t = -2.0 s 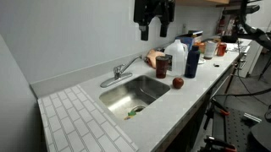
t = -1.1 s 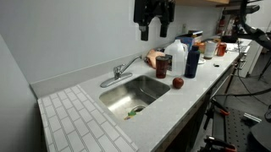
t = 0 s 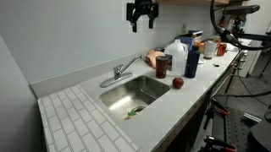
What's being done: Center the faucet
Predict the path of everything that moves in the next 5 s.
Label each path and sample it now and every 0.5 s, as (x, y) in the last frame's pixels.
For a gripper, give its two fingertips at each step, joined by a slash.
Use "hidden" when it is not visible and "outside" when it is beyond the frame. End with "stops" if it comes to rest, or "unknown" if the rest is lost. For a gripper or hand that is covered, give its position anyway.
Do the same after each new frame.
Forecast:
gripper: (150, 28)/(135, 31) (139, 34)/(126, 38) (138, 34)/(125, 38) (141, 37)/(129, 41) (141, 44)/(130, 48) (140, 49)/(129, 53) (142, 54)/(132, 58) (144, 55)/(135, 60) (145, 54)/(136, 59) (148, 58)/(139, 62) (148, 60)/(139, 65)

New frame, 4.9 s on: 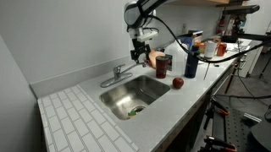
chrome faucet spout: (132, 68) (130, 69) (129, 71) stops
gripper: (148, 59)/(139, 64) (148, 62)/(139, 67) (147, 63)/(139, 68) (145, 64)/(138, 69) (144, 61)/(137, 67) (143, 55)/(135, 60) (139, 48)/(130, 52) (140, 46)/(129, 50) (143, 47)/(132, 50) (148, 48)/(137, 51) (148, 48)/(137, 51)

